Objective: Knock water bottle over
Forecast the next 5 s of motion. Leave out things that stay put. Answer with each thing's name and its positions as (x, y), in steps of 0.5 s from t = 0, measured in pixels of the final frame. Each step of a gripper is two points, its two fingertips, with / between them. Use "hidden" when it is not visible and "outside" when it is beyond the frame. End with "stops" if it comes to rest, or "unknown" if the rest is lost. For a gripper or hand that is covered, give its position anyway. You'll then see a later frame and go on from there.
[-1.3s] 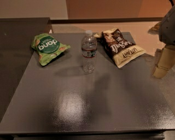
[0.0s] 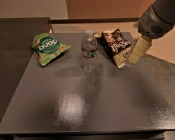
clear plastic water bottle: (89, 53) (89, 53) (89, 53) (89, 53) (89, 53) (89, 52) (89, 51) (91, 49) (97, 52) (104, 58) (106, 61)
robot gripper: (128, 65)/(134, 26) (115, 62)/(125, 27) (103, 62)/(114, 29) (93, 62)/(103, 31) (86, 62)/(94, 36) (86, 59)/(91, 39) (85, 56)/(89, 42) (87, 54)/(89, 44) (94, 57)/(95, 47) (102, 63)/(102, 52) (103, 67)/(104, 56)

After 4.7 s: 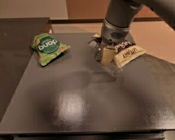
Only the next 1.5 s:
clear plastic water bottle: (106, 59) (105, 61) (103, 65) (101, 69)
robot gripper: (104, 65)/(105, 54) (102, 67)/(103, 56) (101, 72)/(101, 53) (101, 76)/(100, 49)

